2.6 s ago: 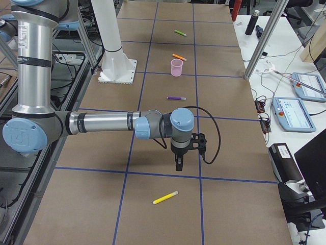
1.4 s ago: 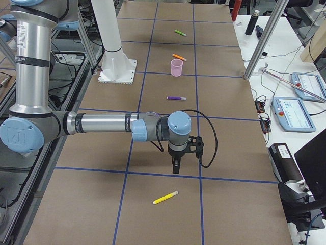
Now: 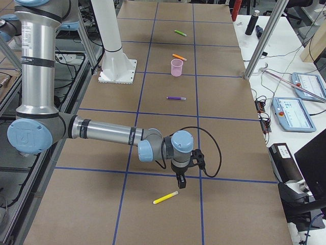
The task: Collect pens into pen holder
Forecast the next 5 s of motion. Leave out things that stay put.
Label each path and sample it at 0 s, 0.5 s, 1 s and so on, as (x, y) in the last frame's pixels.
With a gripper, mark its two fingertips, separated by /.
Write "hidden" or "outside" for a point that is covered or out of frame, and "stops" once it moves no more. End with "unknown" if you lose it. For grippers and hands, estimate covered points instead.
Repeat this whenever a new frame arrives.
yellow marker: (166, 198) (166, 198) (166, 198) (166, 198) (166, 198) (166, 198) (166, 198) (166, 198) (170, 190) (177, 180) (184, 153)
robot's right gripper: (176, 169)/(180, 185) (173, 181)/(179, 196) (169, 183)/(175, 197) (167, 186)/(172, 199) (167, 189)/(171, 200) (166, 190)/(170, 201) (165, 191)/(169, 201) (165, 192)/(168, 200) (166, 194)/(167, 197) (176, 180)/(177, 183) (190, 153)/(191, 156)

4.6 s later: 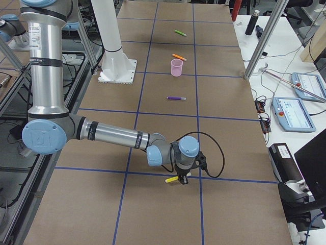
yellow marker: (178, 178) (186, 146) (193, 115) (200, 84) (192, 66) (187, 60) (184, 61) (181, 62) (178, 65) hidden hidden
robot's left gripper: outside/(180, 2) outside/(181, 1) outside/(181, 3) (185, 7)/(182, 11) (186, 13)/(182, 16) (187, 13)/(182, 17) (187, 14)/(182, 17) (187, 15)/(182, 18) (185, 21)/(180, 24) (183, 28)/(178, 31) (184, 31)/(180, 34)
robot's right gripper: (179, 176)/(180, 179) (193, 146)/(193, 149) (199, 111)/(199, 113) (201, 83)/(201, 85) (195, 61)/(195, 64) (185, 58)/(185, 60) (181, 59)/(181, 61) (180, 58)/(180, 60) (179, 53)/(180, 62) (182, 55)/(183, 66) (185, 69)/(185, 81)

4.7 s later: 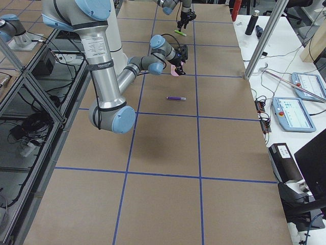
green marker: (180, 33) (180, 33) (180, 33) (180, 33) (181, 34) (183, 36) (185, 39) (185, 44) (183, 50) hidden hidden
robot's left gripper: (184, 30)/(179, 32) (184, 32)/(180, 35) (183, 34)/(180, 36) (182, 35)/(180, 36) (182, 35)/(181, 35) (187, 32)/(185, 33) (188, 37)/(186, 38) (186, 46)/(184, 47) (184, 51)/(183, 52) (184, 56)/(182, 57) (183, 57)/(181, 58)
robot's right gripper: (184, 62)/(185, 73) (185, 75)/(185, 87) (186, 78)/(186, 90) (186, 79)/(186, 91) (187, 79)/(187, 91) (187, 84)/(187, 96) (187, 86)/(187, 98) (186, 90)/(185, 102) (182, 88)/(181, 99) stops

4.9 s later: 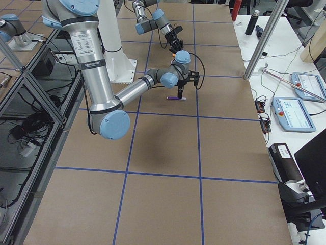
purple marker: (176, 98) (176, 98) (176, 98) (176, 98) (176, 97) (177, 97) (177, 96) (181, 83) (184, 71) (187, 59) (184, 59)
robot's left gripper: (183, 57)/(182, 58) (183, 55)/(180, 58) (185, 50)/(179, 55) (190, 44)/(185, 50) (189, 43)/(185, 48) (189, 42)/(185, 47) (189, 41)/(185, 45) (188, 39)/(184, 44) stops
robot's right gripper: (181, 87)/(180, 98) (182, 87)/(180, 98) (183, 87)/(182, 97) (181, 93)/(179, 101) (179, 95)/(178, 101) (178, 95)/(177, 101) (178, 96)/(178, 98) (185, 86)/(185, 88) (190, 70)/(190, 72) (188, 59)/(188, 60) (183, 57)/(183, 59)

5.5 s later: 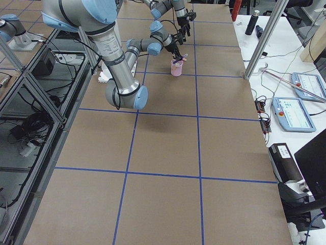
purple marker: (180, 59) (177, 65) hidden hidden hidden hidden (177, 66) stops
robot's left gripper: (189, 37)/(185, 42) (188, 39)/(184, 44) (183, 43)/(179, 48) (183, 47)/(177, 52) (184, 52)/(179, 56) (183, 54)/(178, 58) (182, 56)/(178, 59) stops
robot's right gripper: (181, 59)/(181, 60) (181, 54)/(181, 62) (185, 57)/(186, 66) (189, 78)/(189, 88) (187, 93)/(187, 104) (187, 100)/(186, 111) (187, 102)/(186, 114) stops

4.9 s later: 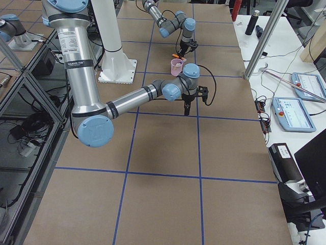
orange marker: (179, 57) (180, 56) (182, 52) (185, 51) (188, 53) (187, 53) (184, 54) (181, 56) (179, 61) (177, 65) (177, 65)
robot's left gripper: (182, 57)/(179, 60) (181, 58)/(180, 59) (183, 54)/(182, 55) (187, 49)/(186, 50) (190, 52)/(190, 53) (188, 53)/(188, 53) (184, 55)/(183, 56) (181, 57)/(180, 58) (181, 57)/(180, 58) (183, 54)/(179, 58) (188, 42)/(183, 47)
robot's right gripper: (187, 103)/(186, 115) (187, 103)/(186, 115) (188, 103)/(187, 115) (188, 103)/(188, 115) (189, 103)/(188, 115) (189, 102)/(188, 114) (189, 102)/(188, 114) (189, 102)/(188, 114) (189, 101)/(188, 113) (188, 101)/(188, 113) (188, 113)/(188, 126)

